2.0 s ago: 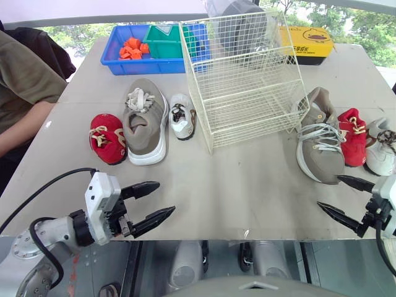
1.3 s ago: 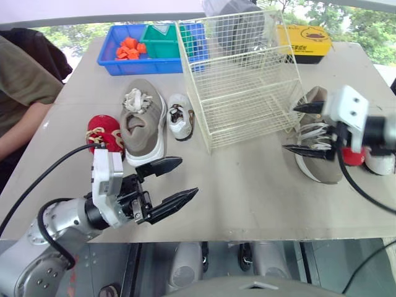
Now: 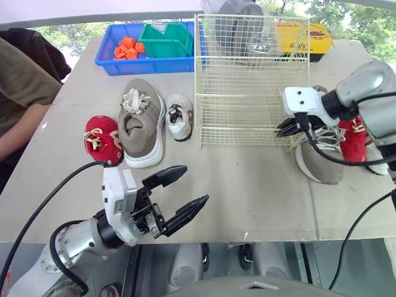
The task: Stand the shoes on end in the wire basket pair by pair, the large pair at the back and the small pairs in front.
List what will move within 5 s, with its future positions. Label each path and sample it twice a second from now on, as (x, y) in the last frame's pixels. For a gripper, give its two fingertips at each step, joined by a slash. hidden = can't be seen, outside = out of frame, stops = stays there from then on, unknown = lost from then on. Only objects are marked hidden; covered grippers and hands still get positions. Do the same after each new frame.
cream wire basket: (251, 82) (246, 88) (246, 90) (247, 91) (249, 92) (251, 92) (250, 92) (249, 91) (247, 90) (246, 91) (250, 93)
large taupe sneaker: (141, 123) (138, 124) (138, 124) (138, 124) (141, 123) (145, 121) (177, 106) (210, 90) (243, 74) (231, 44) (214, 33)
left gripper: (187, 168)/(209, 196) (186, 165)/(207, 192) (163, 160)/(186, 179) (127, 150)/(154, 154) (126, 139)/(146, 139) (127, 136)/(140, 134) (148, 113)/(157, 118) (168, 89)/(173, 102) (189, 66)/(190, 86) (75, 11)/(108, 16) (152, 51)/(167, 50)
right gripper: (277, 127)/(276, 135) (265, 139)/(263, 147) (258, 135)/(255, 151) (254, 109)/(248, 150) (247, 113)/(238, 158) (245, 116)/(236, 162) (244, 92)/(240, 130) (243, 68)/(245, 99) (243, 45)/(249, 67) (249, 23)/(253, 35) (227, 6)/(229, 15)

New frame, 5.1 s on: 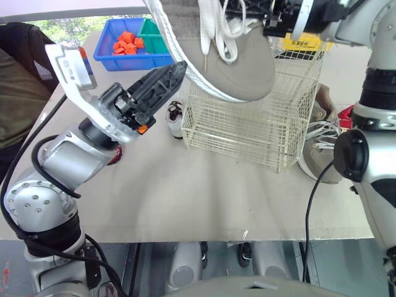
cream wire basket: (251, 93) (251, 93) (251, 93) (262, 95) (256, 95) (257, 95) (255, 95) (253, 95) (254, 95) (255, 95) (258, 95)
large taupe sneaker: (210, 32) (215, 45) (219, 50) (207, 7) (228, 8) (241, 22) (241, 24) (240, 27) (242, 28) (246, 28) (251, 28)
large taupe sneaker: (321, 137) (321, 137) (321, 137) (328, 142) (324, 139) (324, 139) (322, 138) (320, 137) (321, 138) (322, 138) (324, 140)
left gripper: (176, 64)/(186, 62) (182, 30)/(191, 28) (187, 41)/(194, 41) (173, 0)/(179, 0) (202, 2)/(208, 2) (220, 7)/(226, 8) (199, 17)/(210, 25) (179, 27)/(194, 42) (192, 38)/(213, 57) (216, 24)/(240, 43) (223, 24)/(235, 35)
right gripper: (222, 3)/(223, 11) (228, 17)/(230, 28) (235, 42)/(238, 53) (286, 87)/(263, 116) (315, 98)/(285, 136) (342, 92)/(308, 129) (335, 91)/(303, 126) (327, 90)/(299, 123) (318, 75)/(291, 110) (313, 83)/(288, 116) (315, 88)/(290, 121)

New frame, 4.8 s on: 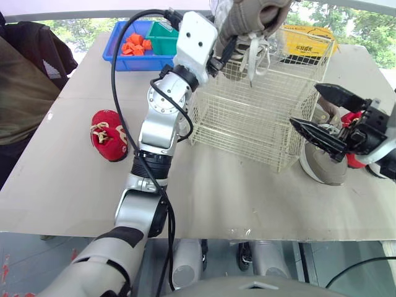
cream wire basket: (257, 95) (260, 97) (255, 98) (250, 99) (251, 98) (249, 97) (256, 100) (251, 98) (248, 97) (245, 97) (254, 98)
large taupe sneaker: (249, 28) (252, 29) (246, 29) (241, 30) (238, 30) (236, 28) (247, 32) (240, 37) (235, 41) (226, 47) (235, 48)
large taupe sneaker: (324, 139) (325, 140) (322, 139) (318, 138) (316, 137) (315, 136) (321, 139) (318, 137) (317, 137) (316, 135) (322, 137)
small white shoe: (185, 114) (186, 114) (182, 114) (179, 113) (176, 112) (174, 112) (179, 112) (176, 112) (174, 113) (171, 114) (179, 113)
small white shoe: (384, 149) (386, 150) (383, 149) (380, 148) (379, 147) (376, 145) (383, 149) (380, 147) (378, 146) (376, 144) (382, 147)
left gripper: (223, 25)/(238, 37) (224, 24)/(230, 31) (220, 22)/(227, 29) (216, 21)/(223, 27) (215, 24)/(222, 28) (212, 21)/(218, 26) (223, 22)/(227, 29) (217, 34)/(221, 39) (211, 42)/(215, 49) (187, 56)/(204, 74) (215, 114)/(231, 142)
right gripper: (314, 86)/(290, 119) (317, 90)/(291, 123) (303, 100)/(280, 133) (289, 110)/(269, 144) (300, 97)/(275, 125) (299, 91)/(273, 121) (307, 95)/(278, 125) (297, 104)/(271, 134) (312, 111)/(284, 142) (330, 111)/(300, 142) (359, 114)/(329, 132)

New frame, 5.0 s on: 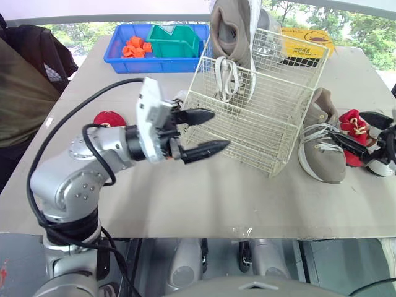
cream wire basket: (254, 98) (255, 98) (256, 98) (253, 98) (246, 97) (247, 97) (248, 98) (250, 98) (251, 95) (252, 99) (252, 104)
large taupe sneaker: (235, 48) (233, 48) (235, 48) (231, 48) (223, 48) (225, 48) (222, 49) (221, 51) (214, 50) (213, 52) (213, 54)
large taupe sneaker: (322, 137) (323, 137) (325, 139) (355, 109) (308, 31) (297, 12) (278, 50) (278, 50) (276, 42) (274, 50) (271, 58)
small white shoe: (179, 113) (178, 112) (179, 112) (177, 112) (170, 113) (171, 113) (171, 114) stops
small white shoe: (382, 147) (383, 147) (386, 148) (386, 147) (379, 141) hidden (377, 142) (376, 141) (371, 138) (373, 140) (376, 142)
left gripper: (215, 114)/(231, 142) (231, 138)/(244, 173) (232, 144)/(245, 181) (236, 137)/(247, 173) (233, 123)/(246, 154) (208, 111)/(231, 141) (191, 109)/(214, 135) (186, 113)/(208, 137) (179, 119)/(201, 141) (179, 121)/(200, 143) (178, 123)/(199, 145)
right gripper: (359, 114)/(329, 132) (329, 129)/(322, 135) (327, 131)/(326, 136) (371, 111)/(369, 119) (328, 3)/(325, 11) (317, 9)/(316, 17) (292, 60)/(287, 67) (297, 55)/(290, 63) (297, 46)/(288, 55) (301, 60)/(282, 78) (306, 74)/(275, 101)

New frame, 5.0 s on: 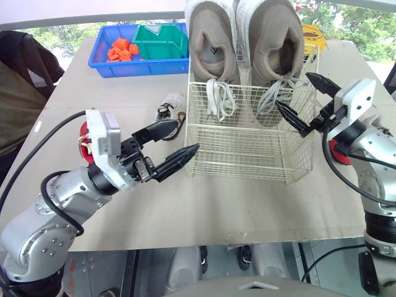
large taupe sneaker: (213, 54) (219, 53) (223, 53) (221, 53) (222, 53) (219, 53) (218, 53) (208, 53) (211, 53) (213, 53) (215, 53)
large taupe sneaker: (271, 58) (280, 59) (284, 59) (283, 59) (283, 59) (279, 59) (278, 59) (269, 58) (271, 58) (273, 58) (275, 58)
small white shoe: (171, 116) (174, 114) (176, 113) (170, 106) (172, 106) (208, 130) (227, 137) (208, 116) (209, 98) (212, 87) (210, 80)
small white shoe: (376, 142) (381, 144) (384, 145) (384, 145) (384, 146) (383, 146) (383, 145) (375, 141) hidden hidden hidden
left gripper: (178, 123)/(199, 145) (129, 126)/(155, 127) (153, 121)/(176, 128) (155, 117)/(166, 120) (142, 124)/(151, 131) (171, 131)/(173, 143) (194, 126)/(190, 138) (144, 85)/(149, 101) (159, 89)/(169, 95) (174, 94)/(184, 94) (179, 105)/(188, 104)
right gripper: (306, 74)/(275, 101) (283, 130)/(273, 173) (286, 129)/(275, 174) (282, 120)/(271, 167) (268, 86)/(261, 137) (249, 80)/(253, 128) (241, 108)/(245, 132) (230, 100)/(229, 117) (233, 95)/(230, 108) (236, 93)/(232, 104) (234, 91)/(230, 100)

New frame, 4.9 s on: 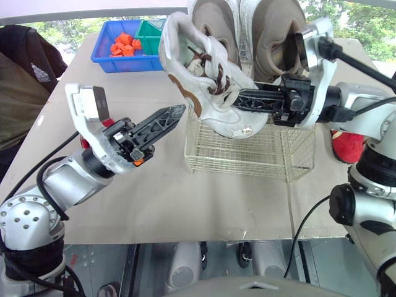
large taupe sneaker: (215, 53) (215, 53) (218, 53) (223, 53) (223, 53) (221, 53) (220, 53) (219, 53) (221, 53) (219, 54) (213, 54)
large taupe sneaker: (275, 58) (275, 58) (279, 59) (283, 59) (282, 59) (280, 60) (276, 61) (273, 62) (275, 62) (273, 61) (267, 61)
small white shoe: (210, 79) (208, 83) (201, 75) (199, 63) (216, 80) (224, 103) (223, 103) (222, 104) (223, 104) (221, 104) (217, 105)
small white shoe: hidden hidden hidden hidden (383, 146) (382, 145) (381, 145) (380, 145) (383, 145) (389, 138) (395, 127)
left gripper: (177, 107)/(186, 106) (188, 98)/(195, 98) (189, 82)/(195, 85) (188, 69)/(193, 77) (201, 80)/(207, 98) (212, 97)/(222, 127) (232, 112)/(245, 144) (251, 127)/(268, 161) (253, 140)/(264, 180) (249, 141)/(259, 182) (250, 138)/(258, 179)
right gripper: (235, 90)/(231, 100) (231, 92)/(226, 102) (249, 92)/(239, 116) (296, 101)/(278, 142) (323, 117)/(302, 154) (324, 116)/(303, 153) outside outside (383, 129)/(376, 144) (385, 123)/(375, 144) outside

